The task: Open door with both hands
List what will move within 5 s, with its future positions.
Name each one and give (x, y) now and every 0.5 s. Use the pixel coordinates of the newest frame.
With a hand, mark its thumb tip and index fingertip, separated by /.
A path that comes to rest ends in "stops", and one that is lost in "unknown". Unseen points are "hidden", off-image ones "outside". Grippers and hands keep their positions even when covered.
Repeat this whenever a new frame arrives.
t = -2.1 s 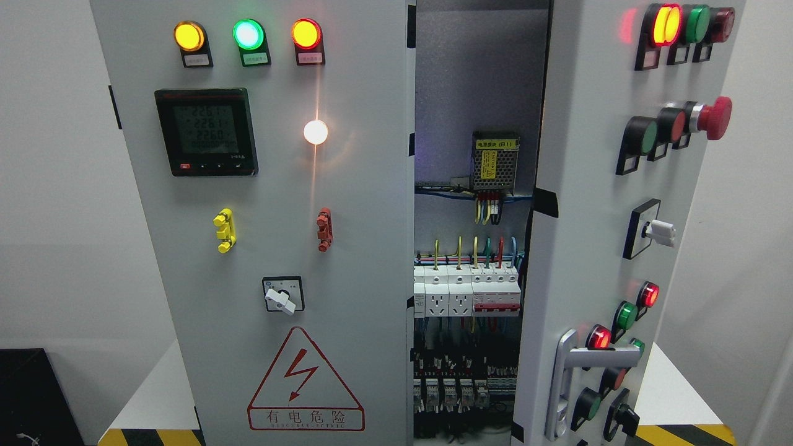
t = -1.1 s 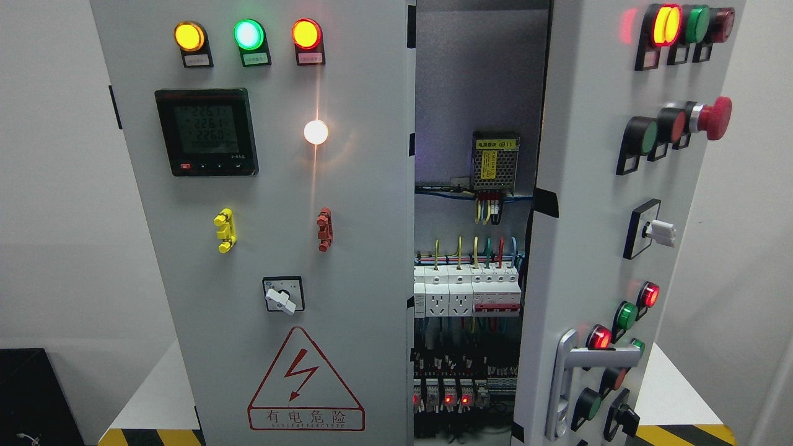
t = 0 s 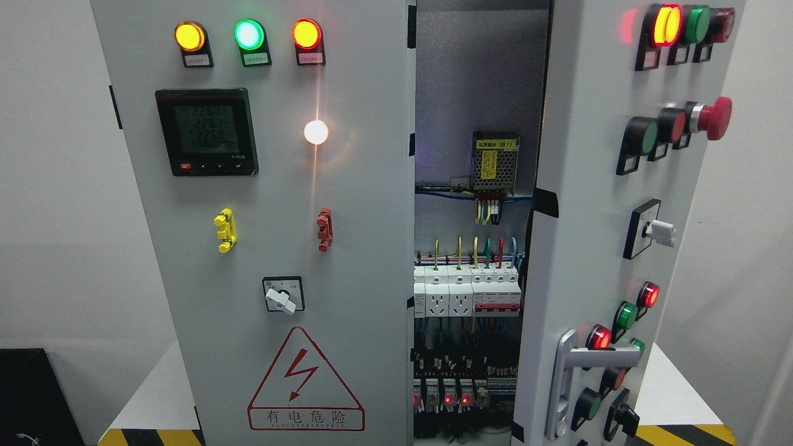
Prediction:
left robot hand: outside outside outside (258, 445)/(357, 432) (289, 391)/(392, 378) (328, 322)/(436, 309) (362, 254)/(478, 261) (396, 208)/(516, 235) (419, 190)/(539, 226) (445, 189)/(557, 229) (467, 193)/(577, 235)

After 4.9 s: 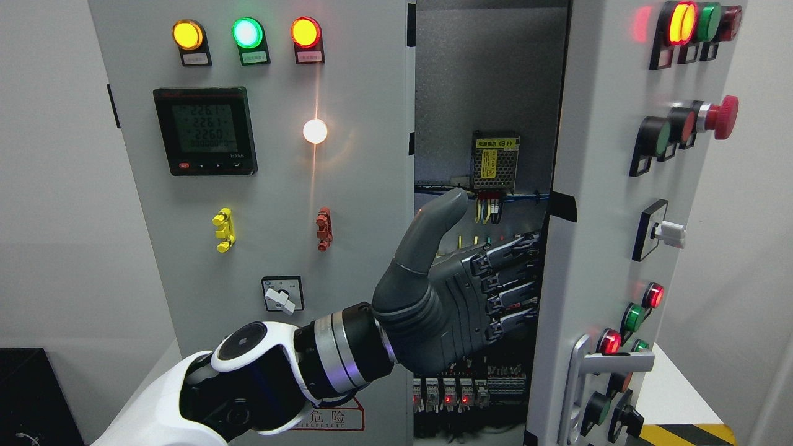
grey cabinet door with handle and buttons: (626, 217) (650, 219) (683, 223) (703, 226) (724, 230) (732, 234) (735, 239) stops
left robot hand: (462, 192)/(572, 233) (489, 199)/(597, 243) (535, 211)/(644, 258) (603, 217)/(712, 268) (671, 224)/(779, 278) (756, 230)/(792, 291) (792, 241)/(792, 311) (792, 256)/(792, 326) (777, 269)/(785, 335) (693, 285)/(742, 340) (609, 301)/(698, 344)

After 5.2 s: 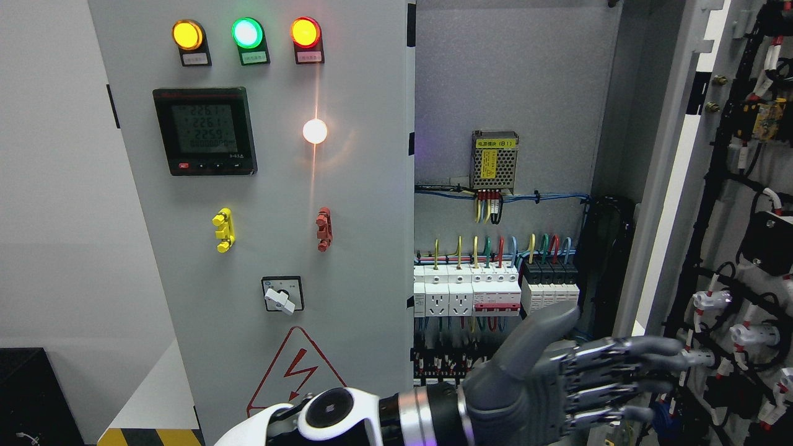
left robot hand: (574, 307)/(680, 346) (456, 357)/(558, 384) outside outside outside outside outside outside outside outside outside

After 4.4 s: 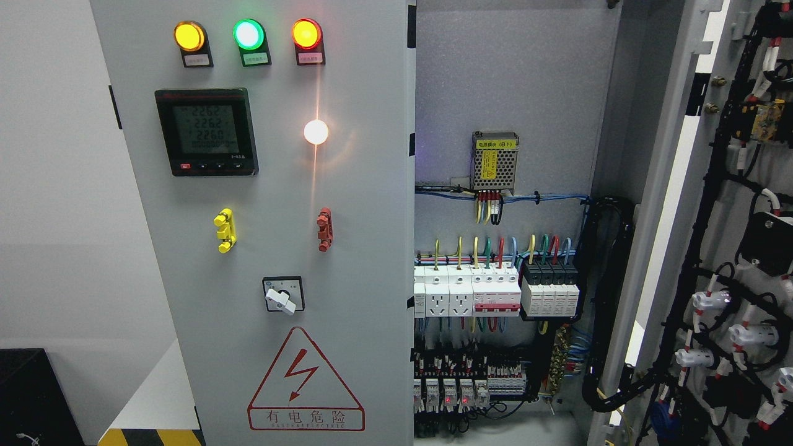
right robot hand: outside outside outside outside outside (535, 445)/(507, 389) (513, 417)/(486, 356) (483, 364)/(459, 304) (467, 312)/(448, 263) (463, 288)/(448, 246) (464, 274)/(448, 238)

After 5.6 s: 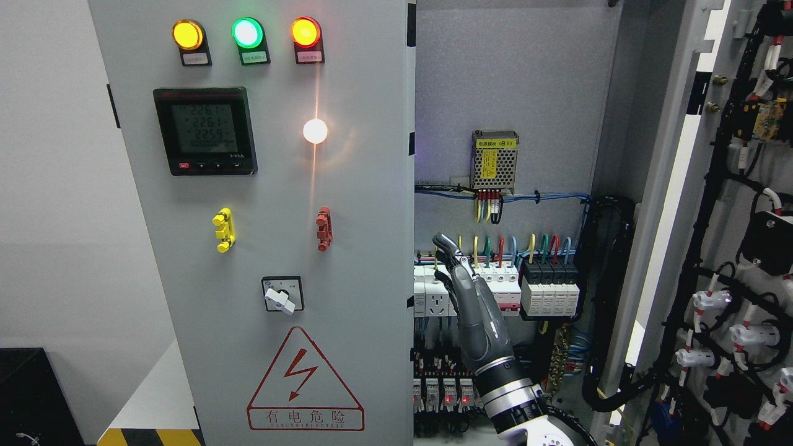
right robot hand: (457, 268)/(436, 237) (460, 260)/(434, 232) (459, 254)/(430, 230) (459, 250)/(428, 227) (460, 248)/(426, 226) (460, 248)/(424, 227) (454, 250)/(413, 227) stops

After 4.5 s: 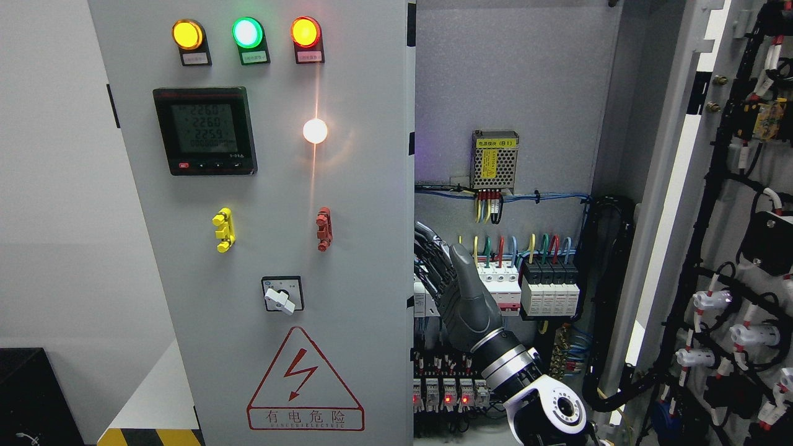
grey cabinet door with meter and warning sign: (274, 213) (274, 213) (274, 213) (274, 213) (274, 213) (273, 213) (273, 213) (272, 213) (270, 214) (249, 214) (220, 215)
right robot hand: (455, 245)/(413, 222) (451, 249)/(408, 224) (450, 248)/(406, 224) (450, 245)/(408, 222) (452, 244)/(409, 222) (454, 244)/(408, 222) (452, 245)/(406, 222) (449, 245)/(402, 224) (442, 248)/(394, 227) (435, 252)/(381, 229) (436, 267)/(379, 243)

